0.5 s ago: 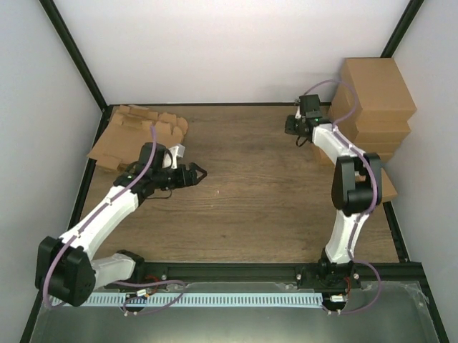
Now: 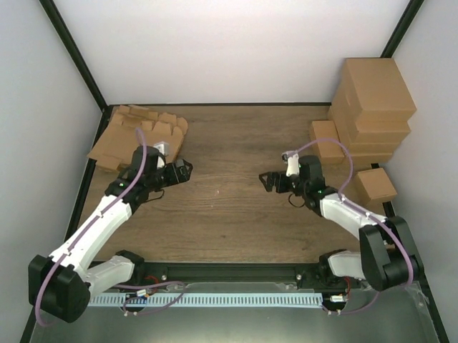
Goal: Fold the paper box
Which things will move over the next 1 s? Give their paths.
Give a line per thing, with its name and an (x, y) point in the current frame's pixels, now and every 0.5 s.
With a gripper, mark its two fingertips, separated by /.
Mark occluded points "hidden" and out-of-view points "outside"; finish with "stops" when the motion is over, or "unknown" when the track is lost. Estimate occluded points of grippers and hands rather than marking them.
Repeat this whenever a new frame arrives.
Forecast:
robot's left gripper: (172, 171)/(192, 166) (160, 180)/(183, 177) (143, 184)/(168, 182)
robot's right gripper: (260, 176)/(279, 173) (273, 183)/(294, 181) (279, 180)/(301, 179)

